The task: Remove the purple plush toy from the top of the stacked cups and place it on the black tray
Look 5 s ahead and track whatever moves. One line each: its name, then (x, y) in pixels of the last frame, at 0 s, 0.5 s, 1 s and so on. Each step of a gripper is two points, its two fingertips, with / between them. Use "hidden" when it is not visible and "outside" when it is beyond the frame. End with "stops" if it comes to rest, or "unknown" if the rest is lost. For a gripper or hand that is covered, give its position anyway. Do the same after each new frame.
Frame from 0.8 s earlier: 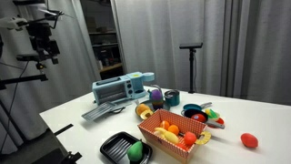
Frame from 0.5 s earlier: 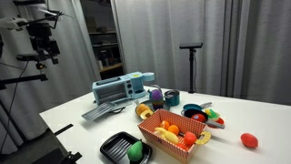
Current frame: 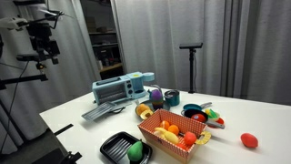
gripper: (55, 64)/(44, 61) (61, 65)/(51, 62) (85, 66)/(76, 65) (105, 70)/(97, 69) (103, 68)/(96, 66) (107, 70)/(99, 68) (120, 73)/(113, 70) (134, 79)/(128, 76) (148, 84)/(141, 82) (160, 85)/(152, 83) (159, 86)/(151, 84)

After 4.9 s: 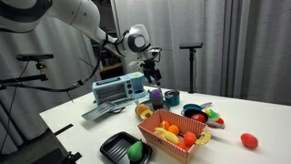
purple plush toy: (156, 95) (156, 95) (156, 95) (156, 95) (157, 95) (158, 96) (149, 87) (137, 80) (124, 86) (123, 94) (126, 102)
gripper: (159, 86)/(151, 84) (157, 93)/(148, 91) (159, 93)/(149, 92) (160, 93)/(151, 92) (159, 94)/(154, 94) (156, 94)/(156, 94) (155, 87)/(154, 87) (133, 77)/(133, 77) (122, 85)/(121, 85) (122, 92)/(122, 92) (124, 99)/(123, 99)

